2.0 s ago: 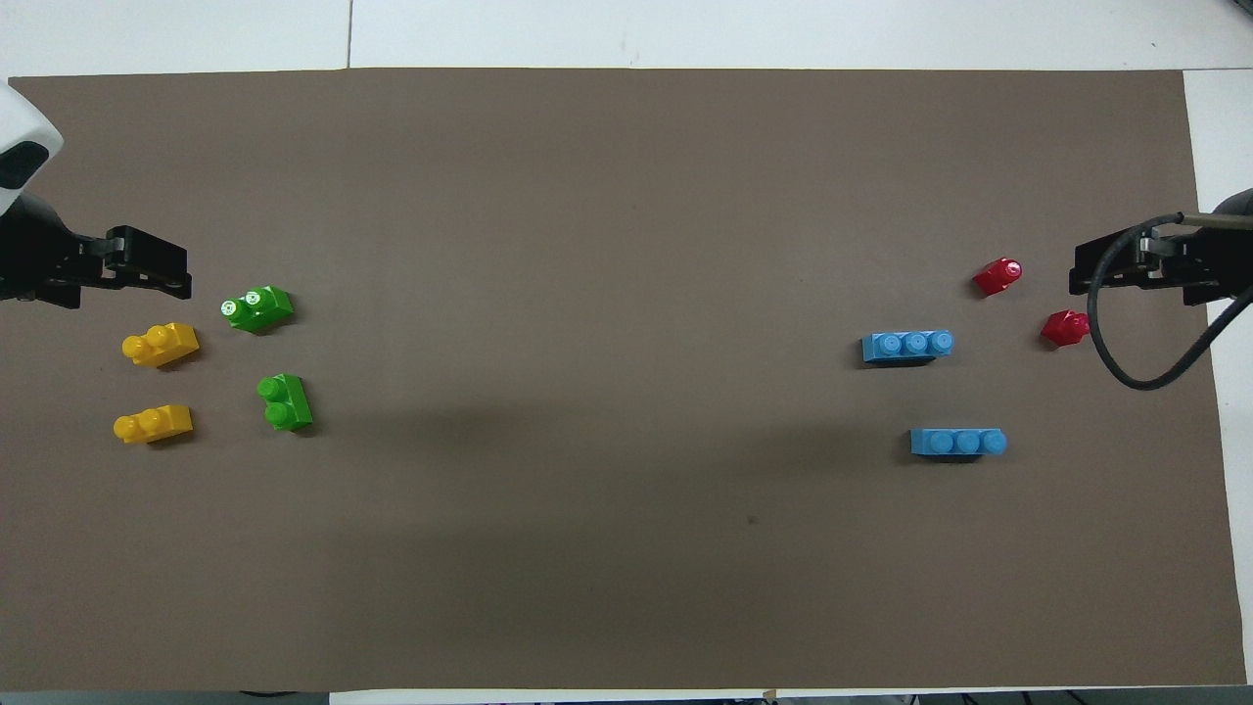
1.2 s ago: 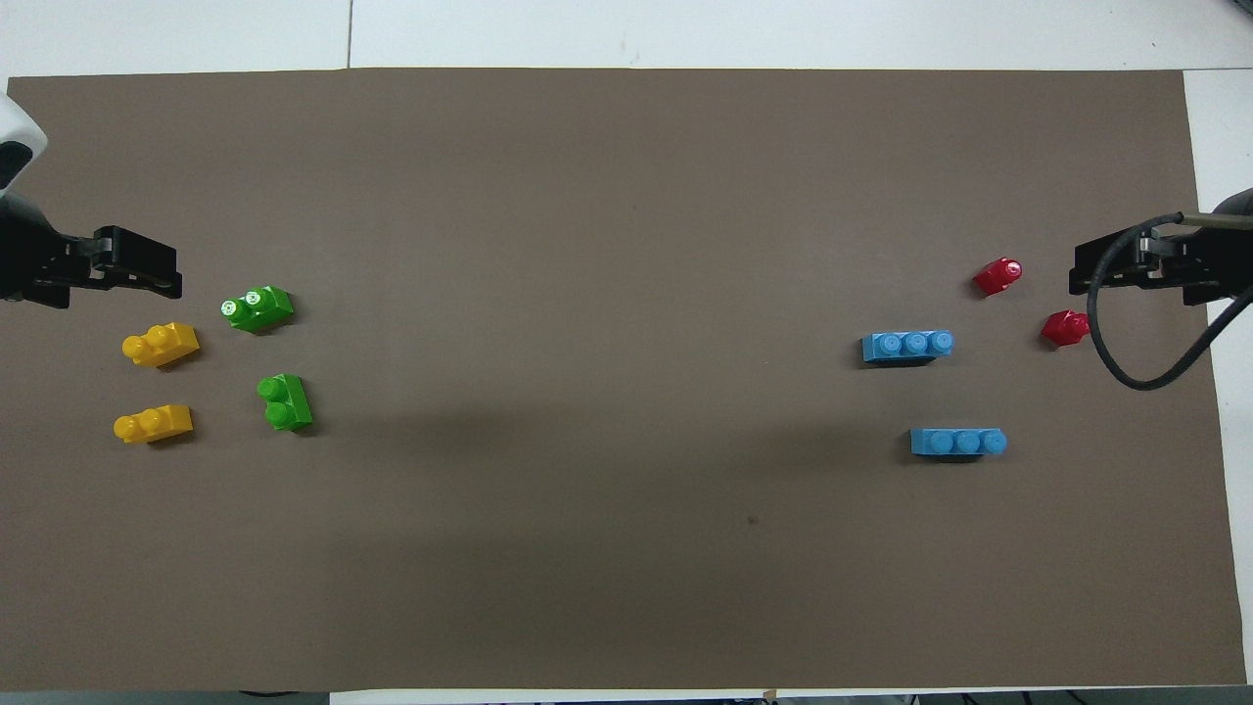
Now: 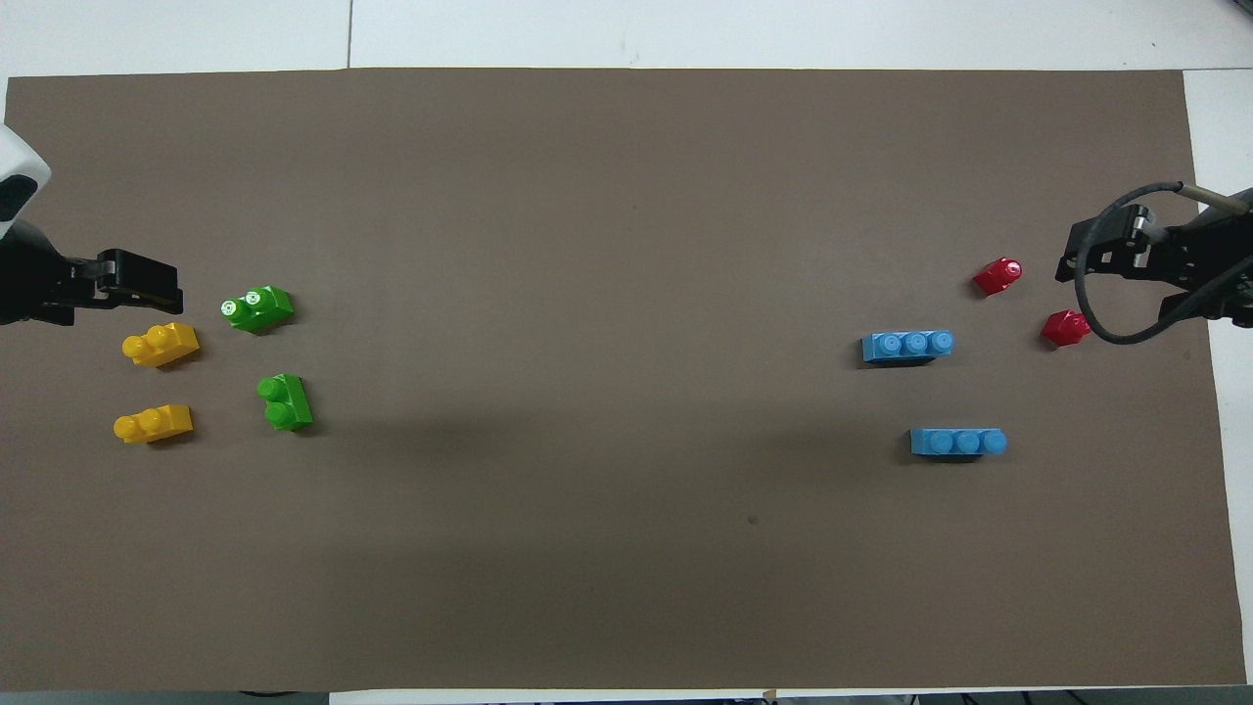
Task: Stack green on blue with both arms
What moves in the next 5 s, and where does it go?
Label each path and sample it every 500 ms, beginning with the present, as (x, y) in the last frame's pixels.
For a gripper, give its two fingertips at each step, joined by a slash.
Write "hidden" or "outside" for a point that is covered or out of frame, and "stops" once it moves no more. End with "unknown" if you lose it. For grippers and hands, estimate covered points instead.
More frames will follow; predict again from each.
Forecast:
green toy brick: (286, 401) (286, 401) (286, 401) (286, 401) (286, 401) (286, 401) (286, 401) (286, 401) (280, 393) (283, 378) (305, 368)
long blue toy brick: (906, 347) (906, 347) (906, 347) (906, 347) (906, 347) (906, 347) (906, 347) (908, 345) (907, 329) (809, 310) (668, 336)
robot's left gripper: (168, 298)/(65, 310) (184, 330)/(86, 342) (215, 349)/(124, 360) (257, 375)/(175, 388) (279, 378)/(203, 393) (296, 377)/(223, 392) (311, 384)/(247, 398) (304, 390)/(263, 399) (295, 388)/(270, 394) (279, 354)/(254, 366) (307, 350)/(289, 370)
robot's right gripper: (1163, 306)/(1064, 271) (1071, 340)/(1014, 265) (995, 339)/(966, 262) (970, 350)/(949, 275) (958, 373)/(939, 302) (950, 383)/(934, 314) (942, 383)/(928, 316) (925, 364)/(919, 329) (924, 345)/(922, 321) (846, 306)/(843, 279) (679, 342)/(678, 315)

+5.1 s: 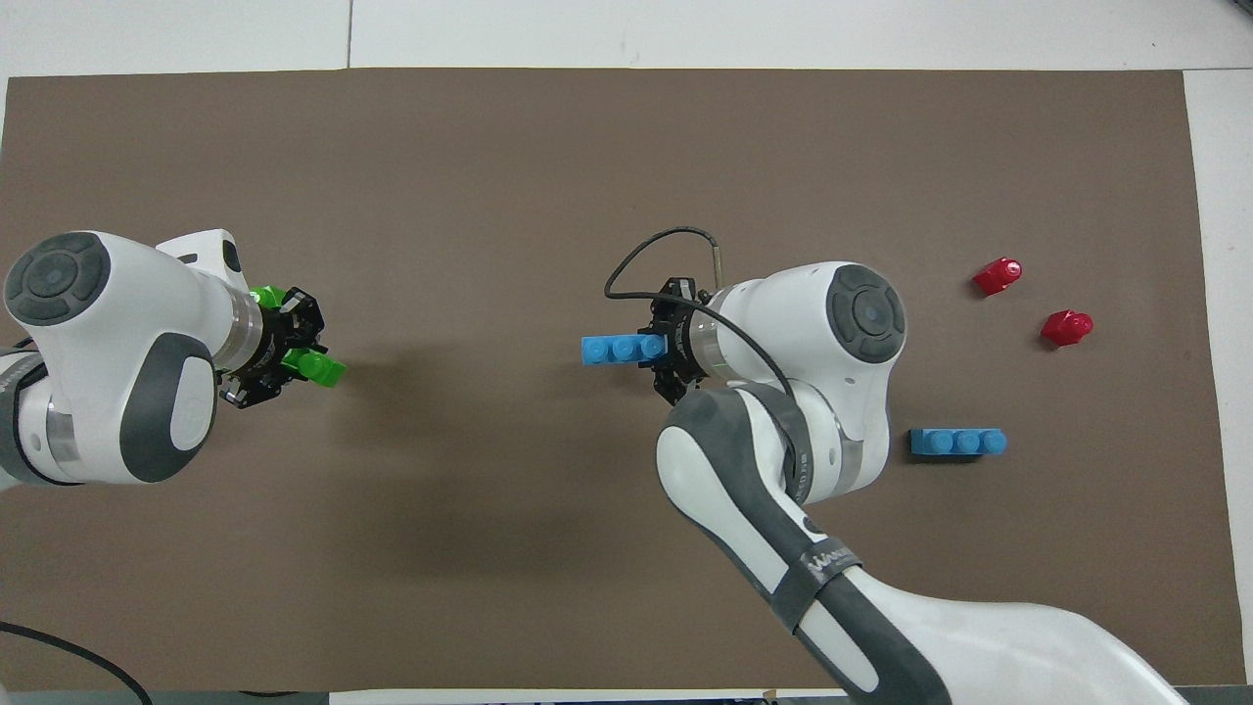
green toy brick: (313, 366) (389, 356) (459, 347) (514, 348) (558, 351) (582, 347) hidden hidden hidden hidden (595, 362)
long blue toy brick: (624, 351) (600, 371) stops
robot's left gripper: (315, 345)/(300, 368) (381, 337)/(380, 363) (460, 332)/(467, 358) (511, 342)/(521, 367) (553, 339)/(562, 365) (574, 325)/(581, 350) (589, 338)/(594, 364) (592, 347)/(595, 374) (591, 349)/(593, 375) (591, 350)/(591, 376) (566, 340)/(566, 392)
robot's right gripper: (644, 361)/(643, 334) (620, 383)/(619, 358) (625, 380)/(626, 355) stops

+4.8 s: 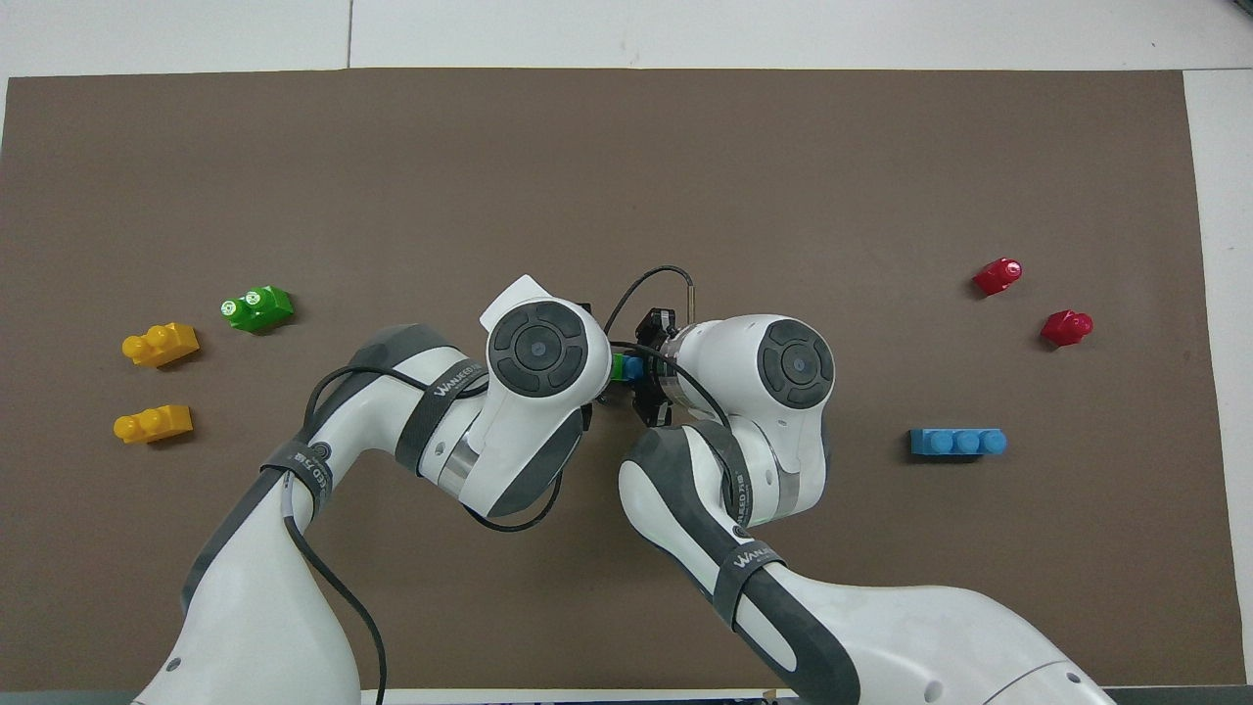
robot's left gripper: (585, 349)/(584, 383) (517, 305)/(524, 378) (415, 286)/(410, 364) (329, 292)/(297, 367) (207, 312)/(147, 381) (216, 317)/(145, 377) (207, 316)/(120, 358) (175, 326)/(75, 350) (178, 315)/(75, 330) (179, 300)/(76, 313) (186, 285)/(82, 297)
robot's right gripper: (628, 380)/(629, 355) (637, 395)/(640, 337) (642, 387)/(646, 319) (697, 352)/(705, 273) (815, 320)/(800, 231) (981, 308)/(922, 234) (1118, 290)/(1025, 256) (1169, 302)/(1066, 288) (1190, 303)/(1087, 290) (1201, 304)/(1095, 292) (1201, 304)/(1095, 292)

